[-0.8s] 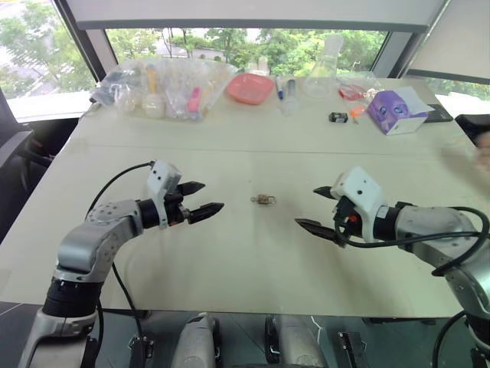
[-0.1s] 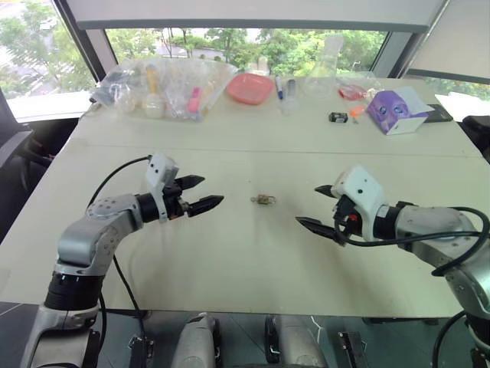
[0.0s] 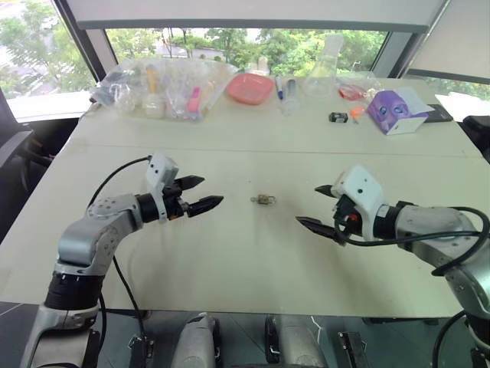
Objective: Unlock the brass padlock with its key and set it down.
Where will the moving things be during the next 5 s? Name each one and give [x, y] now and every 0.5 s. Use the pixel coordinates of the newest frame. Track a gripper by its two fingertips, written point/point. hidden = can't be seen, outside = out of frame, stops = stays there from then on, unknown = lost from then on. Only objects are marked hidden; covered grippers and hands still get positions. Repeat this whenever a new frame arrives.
brass padlock: [266, 199] [266, 199] [266, 198] [261, 190] [255, 172] [251, 155] [250, 154] [249, 152] [249, 151] stops
small metal key: [255, 199] [255, 199] [254, 198] [250, 189] [245, 170] [240, 154] [239, 153] hidden hidden hidden hidden
left gripper: [205, 179]/[224, 197] [206, 179]/[218, 203] [206, 180]/[215, 206] [211, 173]/[223, 195] [225, 158]/[234, 172] [237, 149]/[241, 154] [239, 151]/[242, 155] [241, 149]/[244, 154] [243, 147]/[246, 153] [245, 145]/[248, 151] [245, 143]/[249, 149]
right gripper: [314, 189]/[296, 218] [284, 181]/[271, 208] [265, 182]/[257, 205] [257, 182]/[253, 194] [250, 166]/[247, 174] [245, 149]/[242, 159] [244, 148]/[241, 158] [243, 146]/[240, 157] [242, 144]/[240, 157] [248, 136]/[241, 154] [264, 120]/[244, 147]

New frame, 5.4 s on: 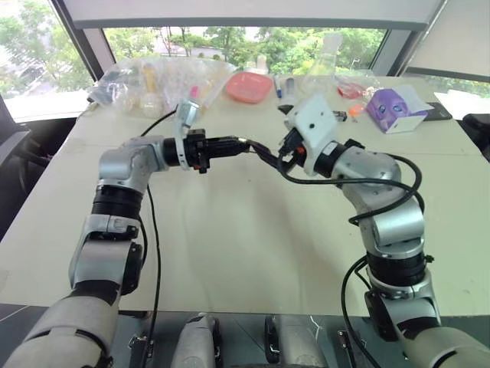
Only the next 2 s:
brass padlock: [246, 146] [245, 151] [260, 165] hidden [275, 199]
left gripper: [246, 141]/[250, 146] [244, 143]/[248, 149] [258, 158]/[262, 161] [272, 179]/[280, 182] [262, 180]/[278, 192]
right gripper: [277, 107]/[247, 141] [280, 121]/[251, 149] [291, 170]/[272, 203] [297, 183]/[278, 216] [301, 186]/[280, 217]

